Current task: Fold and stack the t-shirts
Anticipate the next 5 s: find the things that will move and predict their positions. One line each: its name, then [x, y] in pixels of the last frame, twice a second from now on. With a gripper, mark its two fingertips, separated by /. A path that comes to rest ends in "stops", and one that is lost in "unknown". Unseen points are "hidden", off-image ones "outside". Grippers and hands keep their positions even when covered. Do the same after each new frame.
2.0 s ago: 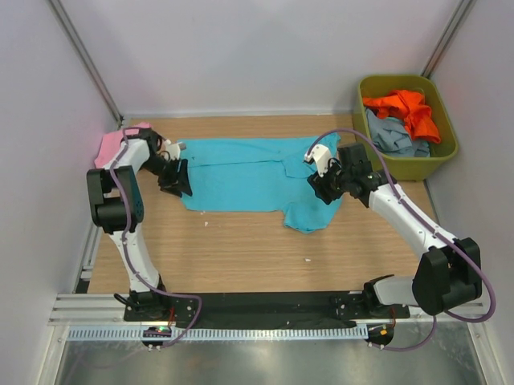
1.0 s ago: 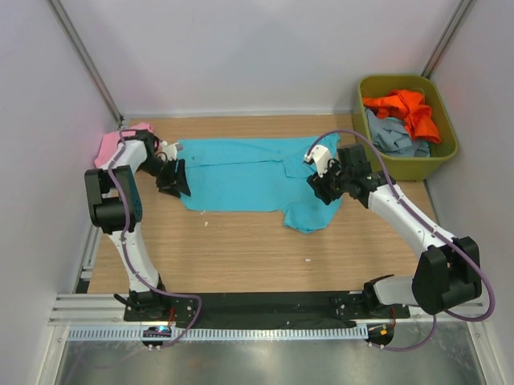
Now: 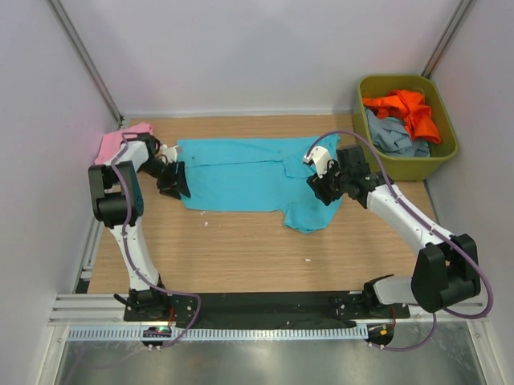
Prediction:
robot's left gripper: [181, 198]/[190, 196] [168, 207]/[178, 205] [166, 189]/[177, 187] [174, 200]/[183, 198] [166, 215]/[177, 213] [173, 192]/[183, 190] [184, 201]/[193, 199] stops
robot's right gripper: [316, 196]/[326, 184] [316, 200]/[326, 189] [317, 202]/[326, 190] [318, 201]/[327, 190] [318, 205]/[328, 194] [329, 213]/[341, 206] [324, 224]/[334, 217] [318, 230]/[326, 224] [319, 226]/[325, 222] [321, 227]/[321, 227] [316, 200]/[316, 200]

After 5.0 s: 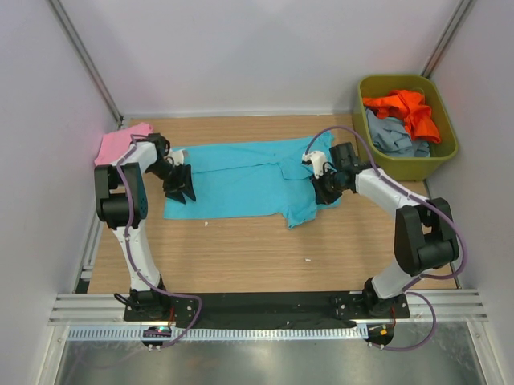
robot's right gripper: [317, 202]/[317, 202] [310, 189]/[310, 189] [297, 183]/[305, 177] [308, 213]/[315, 207] [307, 214]/[314, 208] [309, 210]/[309, 210] [287, 180]/[290, 177] [285, 173]/[293, 167] [316, 168]/[323, 167] [305, 183]/[310, 182] [303, 186]/[309, 185]

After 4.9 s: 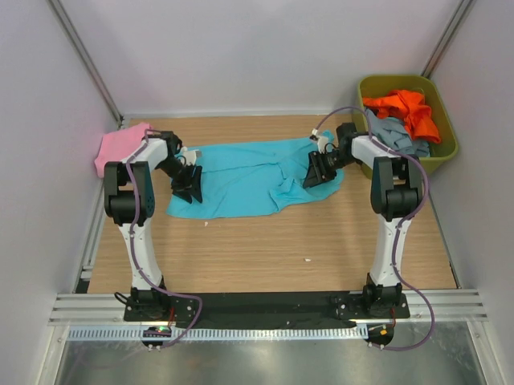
robot's left gripper: [193, 202]/[202, 201] [193, 202]/[202, 201] [193, 203]/[201, 202] [181, 197]/[190, 197] [162, 202]/[172, 200] [166, 215]/[174, 213] [164, 220]/[172, 217] [166, 223]/[172, 221] [162, 224]/[169, 222] [162, 221]/[168, 219] [166, 220]/[170, 219]
robot's right gripper: [303, 187]/[309, 186] [300, 185]/[305, 184] [302, 186]/[302, 186] [311, 168]/[312, 168] [313, 178]/[314, 178] stops

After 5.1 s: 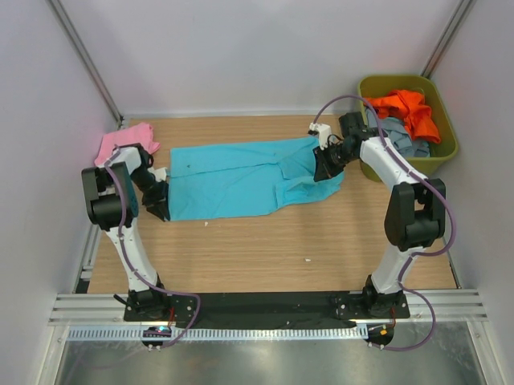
turquoise t-shirt: [252, 177] [252, 177] [255, 171] [256, 166] [258, 163] [259, 161] [259, 161] [258, 161] [257, 161] [257, 161] [252, 168]
robot's left gripper: [167, 220]/[170, 219] [168, 217]/[168, 217] [166, 190]/[166, 190] [167, 182]/[167, 182] [168, 167]/[168, 167] [173, 161]/[173, 161] [172, 158]/[172, 158] [166, 154]/[176, 153] [190, 158]/[197, 157] [195, 170]/[202, 169] [192, 185]/[199, 184]
robot's right gripper: [315, 180]/[315, 179] [321, 179]/[321, 179] [326, 171]/[326, 171] [327, 148]/[327, 148] [325, 135]/[325, 135] [318, 123]/[318, 123] [316, 125]/[316, 125] [316, 118]/[319, 116] [316, 136]/[325, 131] [312, 163]/[320, 160] [312, 161]/[321, 157]

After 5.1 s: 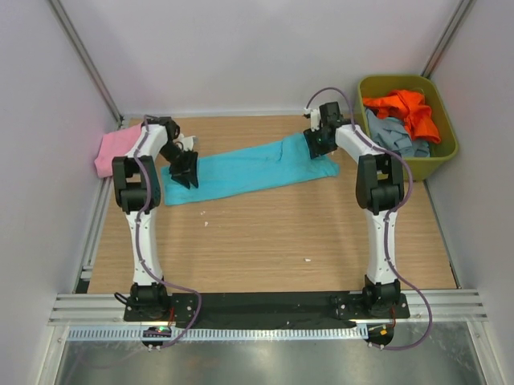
turquoise t-shirt: [251, 169] [251, 170] [251, 170] [251, 170] [250, 172] [248, 174] [255, 182] [264, 189] [269, 197] [269, 198] [263, 197]
robot's left gripper: [191, 188]/[198, 186] [192, 171]/[199, 173] [183, 188]/[189, 192] [181, 200]/[187, 205] [199, 215]/[203, 221] [218, 226]/[221, 234] [230, 240]/[232, 248] [254, 247]/[257, 256] [267, 262]/[268, 271] [270, 262]/[271, 272] [271, 254]/[272, 272]
robot's right gripper: [311, 157]/[320, 154] [312, 139]/[322, 136] [301, 156]/[310, 156] [296, 161]/[305, 162] [284, 142]/[293, 143] [279, 136]/[288, 137] [285, 132]/[296, 133] [308, 112]/[319, 112] [301, 141]/[312, 142] [285, 142]/[295, 141] [282, 140]/[292, 140]

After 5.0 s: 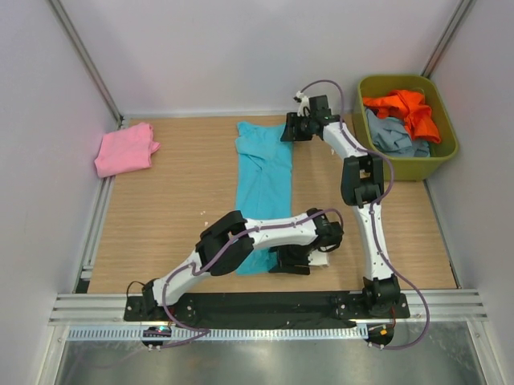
turquoise t-shirt: [263, 197] [263, 198] [263, 198] [263, 198] [263, 198] [263, 198] [263, 196] [263, 193] [263, 183] [263, 176] [263, 172]
robot's left gripper: [271, 253]/[272, 272] [282, 216]/[287, 248] [207, 215]/[229, 218] [218, 255]/[236, 245] [224, 261]/[238, 250] [231, 269]/[245, 260] [238, 273]/[246, 267] [233, 261]/[233, 261] [232, 225]/[232, 225] [236, 194]/[236, 194] [239, 174]/[239, 174]
robot's right gripper: [282, 140]/[292, 140] [312, 111]/[325, 113] [301, 199]/[312, 207] [294, 253]/[305, 261] [288, 259]/[298, 266] [285, 264]/[294, 270] [284, 265]/[292, 270] [292, 262]/[292, 262] [289, 239]/[289, 239] [291, 208]/[291, 208] [292, 187]/[292, 187]

